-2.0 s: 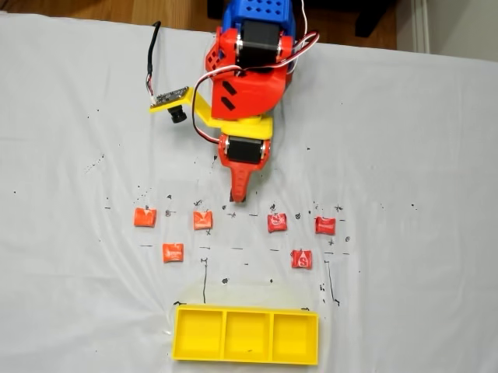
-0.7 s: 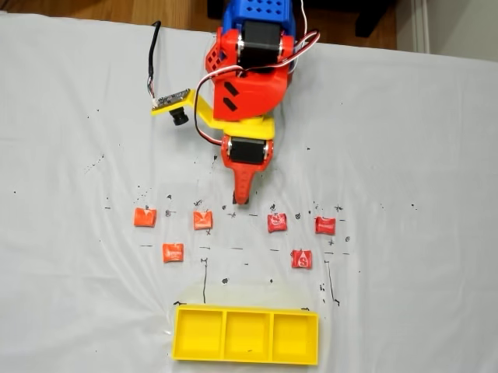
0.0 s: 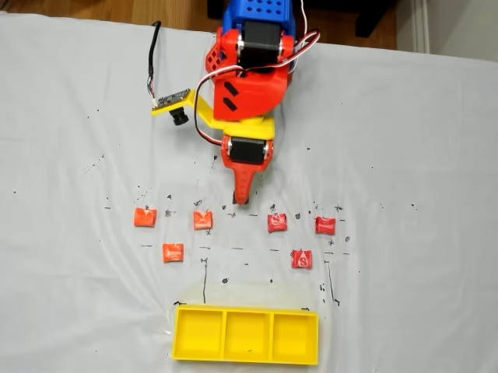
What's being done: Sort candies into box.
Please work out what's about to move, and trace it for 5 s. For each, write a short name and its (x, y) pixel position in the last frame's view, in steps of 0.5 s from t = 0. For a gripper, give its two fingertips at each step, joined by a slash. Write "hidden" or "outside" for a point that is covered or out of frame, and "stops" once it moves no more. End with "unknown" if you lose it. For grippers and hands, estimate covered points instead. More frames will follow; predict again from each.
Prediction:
gripper: (260, 196)/(260, 196) (260, 196)/(260, 196) (264, 196)/(264, 196) (283, 180)/(283, 180) (327, 185)/(327, 185) (368, 193)/(368, 193) (375, 218)/(341, 226) (371, 225)/(323, 235) (369, 231)/(317, 241) (372, 239)/(313, 249) (370, 245)/(320, 253)

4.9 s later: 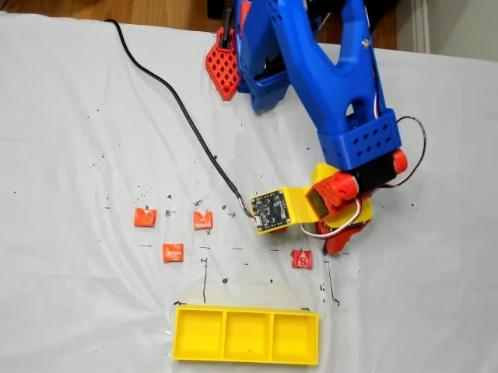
red wrapped candy: (325, 225) (325, 225) (316, 266) (306, 308) hidden hidden hidden (283, 333) stops
gripper: (369, 244)/(318, 252) (369, 247)/(330, 253) (363, 242)/(347, 245) (342, 308)/(323, 308) (335, 355)/(316, 354) (332, 368)/(314, 367) (338, 359)/(321, 358) (341, 369)/(305, 369) (341, 368)/(292, 369) (336, 342)/(336, 342) (342, 275)/(339, 275)

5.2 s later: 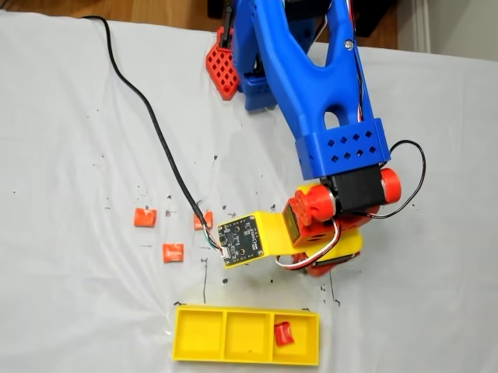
red wrapped candy: (302, 259) (302, 259) (302, 259) hidden hidden hidden hidden hidden (249, 333) stops
gripper: (341, 269)/(310, 275) (337, 273)/(292, 280) (336, 286)/(292, 293) (344, 291)/(300, 299) (345, 289)/(328, 292) (326, 294)/(307, 297) (294, 357)/(273, 358) (287, 361)/(268, 361) (287, 353)/(230, 353) (287, 352)/(236, 352) (287, 310)/(287, 310)

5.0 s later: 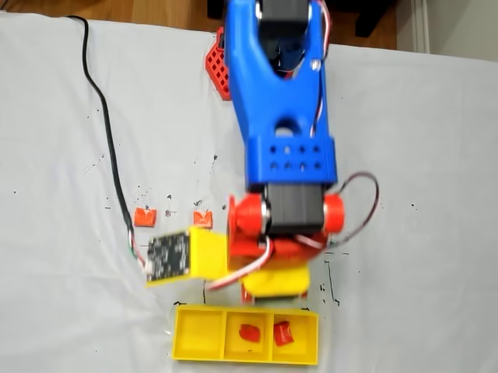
gripper: (287, 310)/(287, 310) (290, 236)/(264, 240) (294, 228)/(242, 239) (301, 231)/(243, 246) (304, 238)/(254, 250) (307, 249)/(291, 252) (300, 243)/(286, 245) (246, 294)/(229, 293) (230, 342)/(214, 341) (223, 354)/(207, 353) (221, 342)/(159, 339)

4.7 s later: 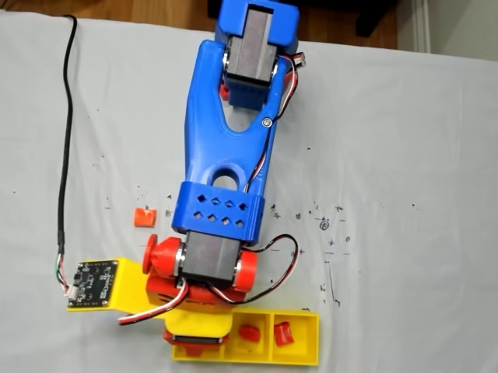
gripper: (222, 350)/(192, 347) (220, 341)/(177, 339) (211, 308)/(210, 308) (207, 253)/(207, 253) (200, 238)/(184, 240) (201, 236)/(155, 246) (207, 235)/(147, 250) (211, 239)/(153, 256) (218, 244)/(168, 258) (218, 252)/(202, 256) (242, 273)/(224, 275)

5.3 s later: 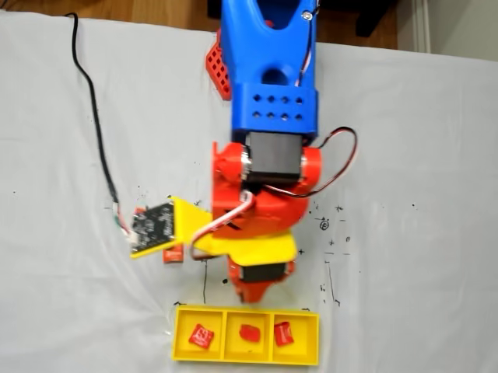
orange wrapped candy: (246, 289) (285, 327) (292, 340) (291, 345) (282, 349) stops
gripper: (271, 300)/(252, 301) (322, 345)/(302, 347) (325, 364)/(306, 366) (324, 366)/(297, 367) (324, 362)/(266, 365) (285, 318)/(283, 318) (199, 280)/(199, 280) (169, 261)/(169, 261) (172, 258)/(122, 268) (178, 268)/(125, 280) (184, 271)/(129, 282)

